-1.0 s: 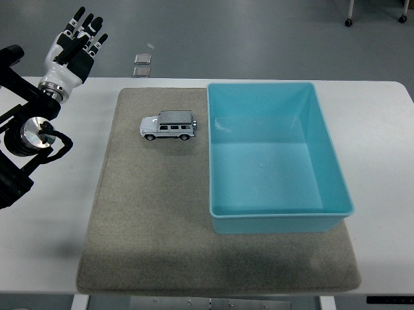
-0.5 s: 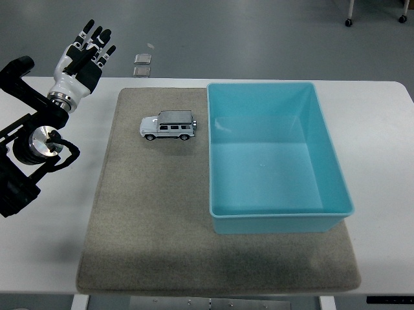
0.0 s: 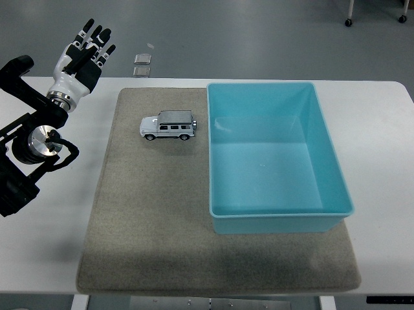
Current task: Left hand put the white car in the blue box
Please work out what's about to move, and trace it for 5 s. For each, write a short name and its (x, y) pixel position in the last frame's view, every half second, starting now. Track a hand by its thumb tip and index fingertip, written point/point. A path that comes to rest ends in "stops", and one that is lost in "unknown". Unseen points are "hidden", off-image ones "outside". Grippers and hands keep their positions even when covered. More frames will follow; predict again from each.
white toy car: (168, 125) (168, 125) (168, 125) (168, 125) (168, 125) (168, 125) (168, 125) (168, 125) (167, 125) (158, 101) (179, 71)
left robot hand: (108, 30)/(92, 20) (113, 31)/(95, 16) (117, 30)/(99, 13) (137, 53)/(121, 12) (157, 97)/(159, 45) (164, 130)/(180, 82) (176, 142)/(196, 97) (174, 144)/(192, 110) (175, 141)/(188, 110) (167, 116)/(178, 86) (187, 87)/(202, 54)

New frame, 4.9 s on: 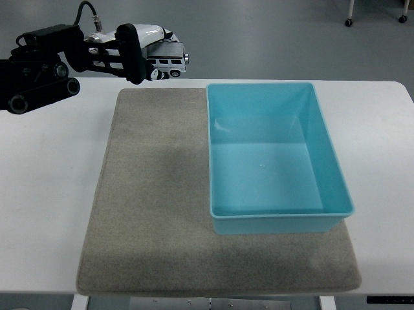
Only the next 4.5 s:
white toy car: (158, 60) (257, 109) (276, 159) (282, 178) stops
left robot hand: (168, 77)/(180, 43) (257, 127)/(281, 96) (275, 175)/(300, 147) (282, 193)/(307, 167) (295, 140)/(332, 95) outside outside outside (120, 34)/(103, 25) (118, 43)/(101, 35)

